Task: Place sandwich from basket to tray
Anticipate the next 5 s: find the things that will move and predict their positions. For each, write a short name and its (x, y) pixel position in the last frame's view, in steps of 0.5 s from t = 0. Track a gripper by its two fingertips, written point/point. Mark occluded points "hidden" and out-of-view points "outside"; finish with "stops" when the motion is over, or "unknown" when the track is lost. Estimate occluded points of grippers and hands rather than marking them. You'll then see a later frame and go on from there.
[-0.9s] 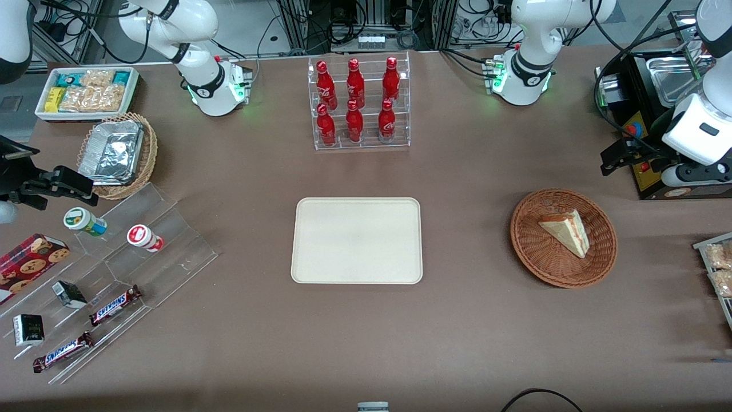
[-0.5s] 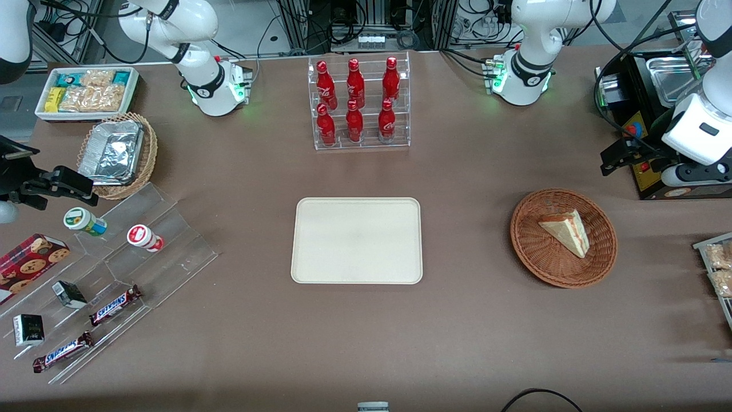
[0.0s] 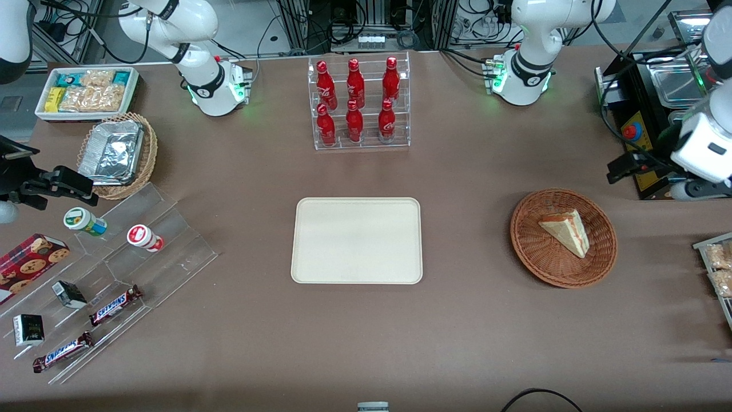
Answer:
triangular sandwich: (567, 232) (567, 232) (567, 232) (567, 232) (567, 232) (567, 234) (568, 235) (533, 246) (475, 252) hidden hidden
gripper: (611, 179)/(655, 173) (614, 198)/(649, 184) (597, 224)/(621, 203) (575, 240)/(593, 218) (566, 244)/(583, 222) (557, 240)/(571, 224) (563, 235)/(571, 228) (538, 247)/(547, 241) (463, 240)/(474, 239) (413, 238)/(424, 238) (390, 232)/(401, 233)

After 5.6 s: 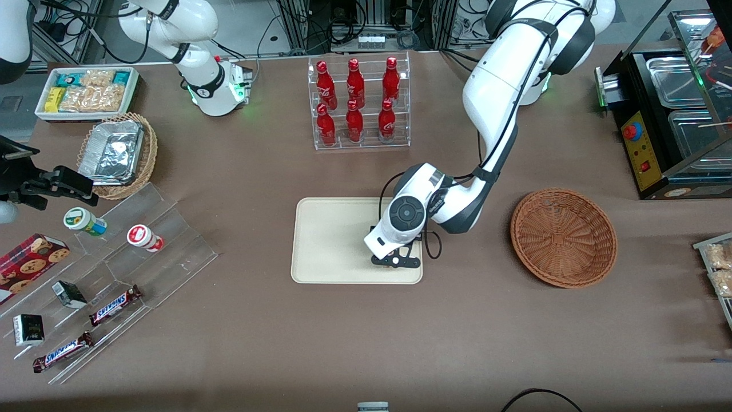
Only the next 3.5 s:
gripper: (386, 238)/(402, 240) (388, 242)/(419, 242) (455, 246)/(491, 239) (534, 224)/(573, 216) (588, 183)/(631, 177) (597, 168)/(641, 163) stops

